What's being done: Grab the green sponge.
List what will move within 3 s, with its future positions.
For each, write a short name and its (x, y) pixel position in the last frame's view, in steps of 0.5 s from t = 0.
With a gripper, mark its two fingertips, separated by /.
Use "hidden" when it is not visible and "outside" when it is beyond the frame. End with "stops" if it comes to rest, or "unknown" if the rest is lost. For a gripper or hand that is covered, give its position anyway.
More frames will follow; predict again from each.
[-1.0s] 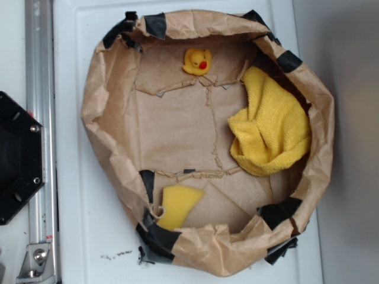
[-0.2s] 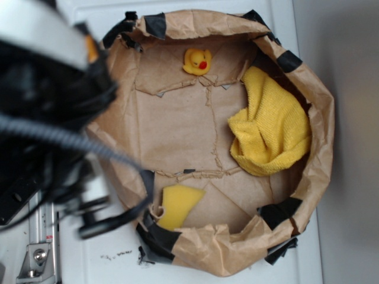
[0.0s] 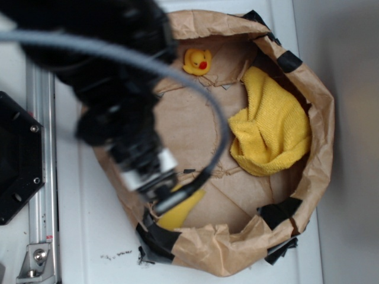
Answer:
yellow-green sponge: (178, 206) (178, 206) (178, 206) (178, 206) (174, 211) (167, 213) (177, 163)
black robot gripper: (88, 134)/(137, 173) (153, 125)/(199, 159) (189, 163)/(226, 196) (171, 195)/(206, 225) (159, 209)/(187, 231) (154, 208)/(175, 226) (176, 143)/(190, 166)

